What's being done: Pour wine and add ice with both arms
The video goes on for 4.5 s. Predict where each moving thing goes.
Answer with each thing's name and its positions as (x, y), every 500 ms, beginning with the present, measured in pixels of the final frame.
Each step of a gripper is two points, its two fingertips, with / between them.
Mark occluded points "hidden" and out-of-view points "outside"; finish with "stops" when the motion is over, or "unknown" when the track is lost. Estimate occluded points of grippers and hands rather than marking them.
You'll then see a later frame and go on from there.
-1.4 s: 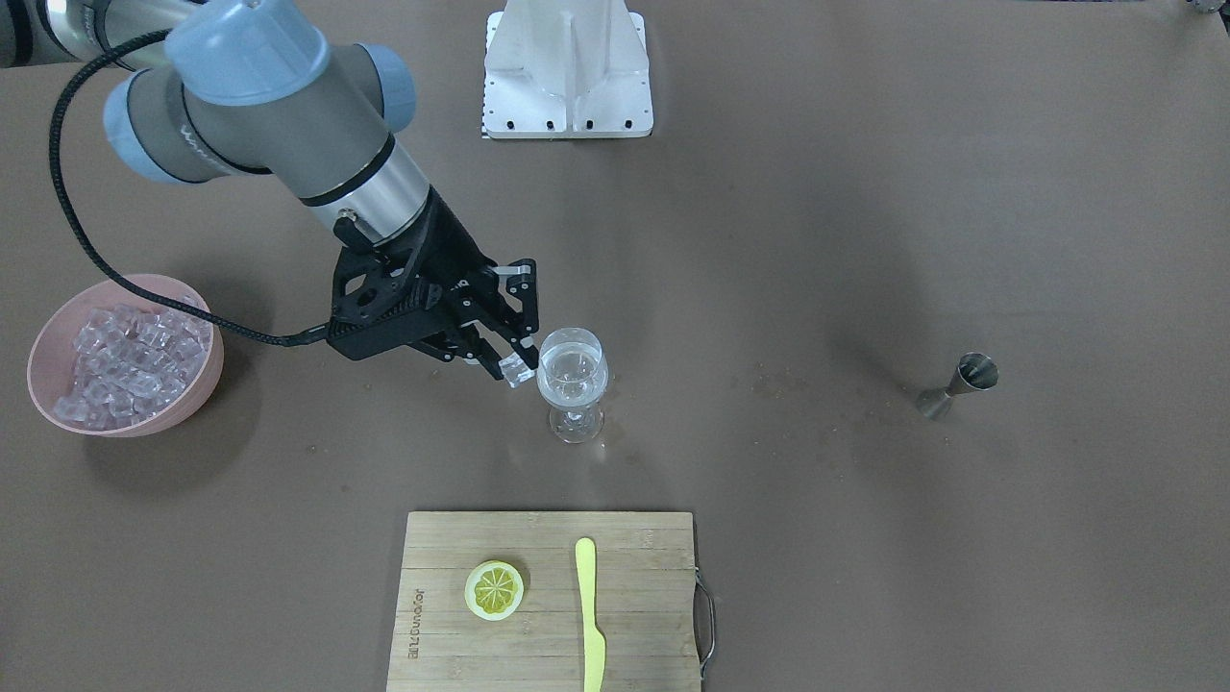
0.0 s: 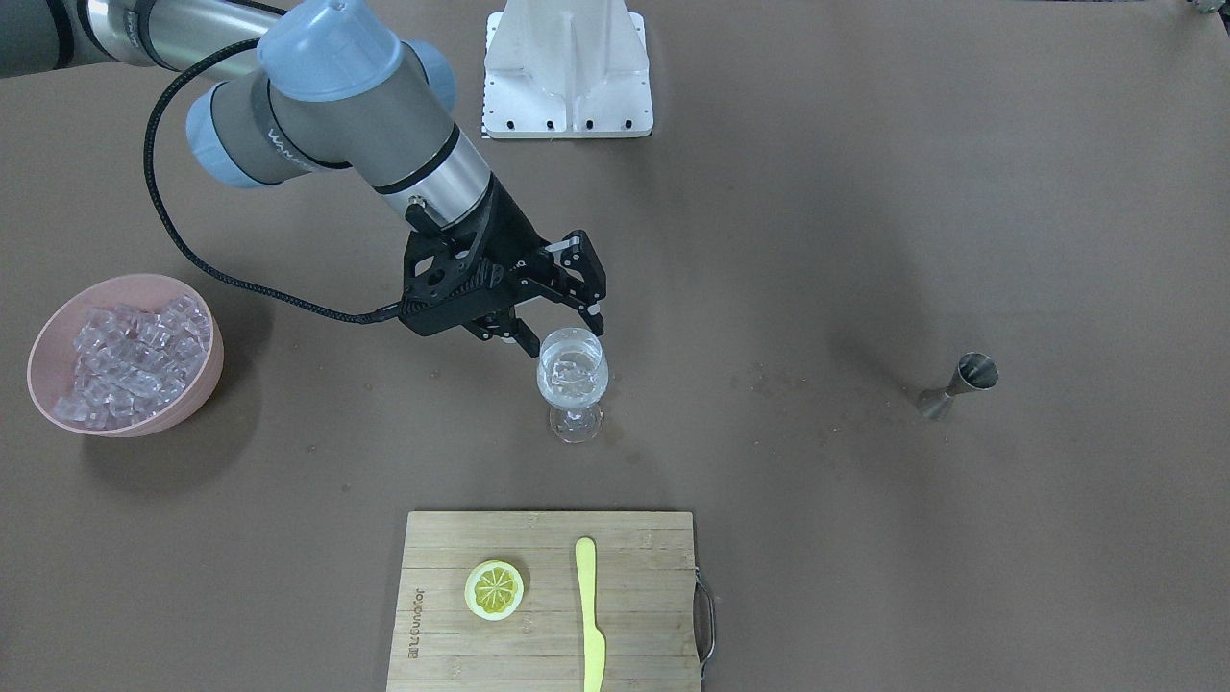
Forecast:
robot's right gripper: (592, 325)/(537, 344) (578, 303)/(501, 332) (376, 356)/(299, 376) (114, 417)/(28, 431) outside outside outside outside outside outside

